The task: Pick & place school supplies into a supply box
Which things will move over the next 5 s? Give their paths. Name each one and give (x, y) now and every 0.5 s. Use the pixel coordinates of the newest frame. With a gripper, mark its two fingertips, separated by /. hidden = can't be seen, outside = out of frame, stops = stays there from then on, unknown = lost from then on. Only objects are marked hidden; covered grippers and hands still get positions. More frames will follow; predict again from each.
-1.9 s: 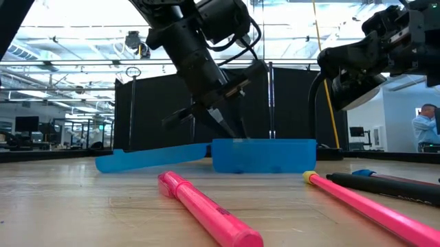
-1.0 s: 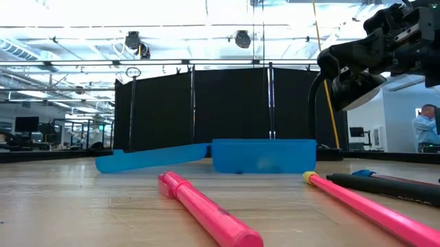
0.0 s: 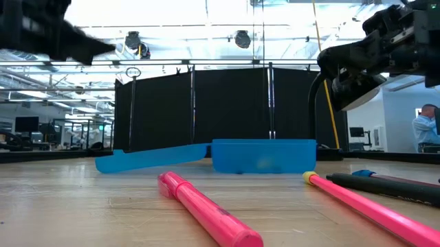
left gripper: (115, 49)/(115, 47) (112, 64)/(113, 62) (112, 68)/(112, 64) (114, 62)/(114, 59) (115, 58)/(115, 54) (115, 58)/(115, 54) (115, 58)/(115, 54) (115, 58)/(115, 54) (115, 58)/(115, 54) (115, 59)/(115, 56) (115, 62)/(115, 58)
right gripper: (322, 51)/(322, 56) (314, 25)/(316, 29) outside outside outside outside outside outside outside outside outside

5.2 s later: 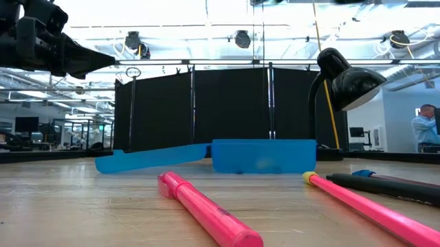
small pale eraser: (265, 164) (265, 164) (265, 164) (266, 164) (267, 164) (279, 164) stops
right gripper: outside outside outside (263, 137)/(270, 139) (262, 148)/(271, 151) (259, 132)/(271, 140) (283, 92)/(296, 106) (313, 48)/(328, 68) (335, 27)/(348, 50) (346, 42)/(351, 62) (354, 55)/(355, 75)

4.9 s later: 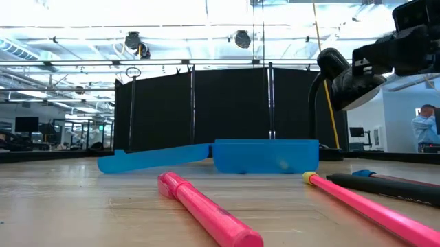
pink highlighter: (205, 209) (205, 209) (205, 209) (205, 209) (205, 209) (189, 209) (130, 212) (143, 213) hidden hidden hidden
left gripper: outside outside outside outside (129, 189)/(260, 174) (141, 208)/(215, 207) (146, 204)/(183, 210) (179, 164)/(204, 168) (223, 49)/(236, 44) (232, 28)/(243, 23) outside
right gripper: (354, 54)/(354, 73) (353, 62)/(357, 82) (353, 62)/(357, 82) (353, 61)/(357, 82) (353, 61)/(357, 82) (353, 62)/(357, 82) (354, 65)/(358, 85) (354, 67)/(360, 88) (355, 65)/(361, 86) (358, 59)/(364, 81) (358, 48)/(364, 70)

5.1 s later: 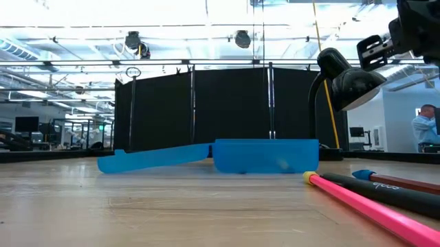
left gripper: outside outside (139, 71)/(140, 68) (139, 75)/(140, 71) (139, 75)/(140, 72) (137, 77)/(138, 73) (135, 79)/(136, 75) (135, 79)/(136, 75) (134, 80)/(136, 76) (134, 82)/(135, 78) (134, 84)/(135, 80)
right gripper: (358, 45)/(364, 68) (354, 52)/(359, 73) (341, 43)/(354, 62) outside outside outside outside outside outside outside outside

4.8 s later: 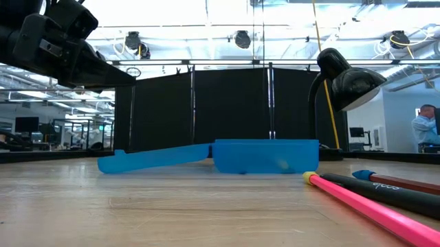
pink highlighter: hidden hidden (347, 1) (302, 4) (286, 37) (286, 81) (279, 113) (272, 145) (269, 159) stops
left gripper: (134, 84)/(135, 80) (134, 84)/(135, 80) (134, 84)/(135, 80) (132, 89)/(133, 85) (132, 91)/(133, 87) (131, 91)/(132, 87) (129, 93)/(130, 88) (126, 95)/(127, 89) (125, 95)/(126, 89) (125, 95)/(126, 89) (119, 96)/(123, 86)
right gripper: outside outside outside (264, 6)/(270, 14) (273, 36)/(278, 42) (279, 79)/(284, 83) (273, 110)/(278, 114) (267, 142)/(273, 145) (262, 149)/(272, 153) (259, 143)/(273, 148) outside

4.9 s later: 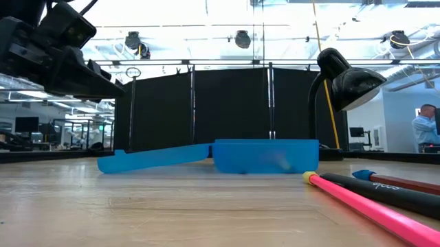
left gripper: (123, 95)/(124, 89) (100, 97)/(120, 75) (96, 90)/(141, 67) (162, 74)/(210, 67) (229, 58)/(280, 67) (256, 80)/(305, 88) (257, 126)/(302, 125) (258, 172)/(298, 161) (280, 173)/(324, 155) (292, 171)/(341, 152) (289, 181)/(334, 163)
right gripper: outside outside (347, 65)/(359, 74) (355, 66)/(363, 80) (362, 66)/(368, 87) (365, 67)/(371, 90) (365, 67)/(372, 91) (365, 68)/(373, 92) (366, 72)/(375, 97) stops

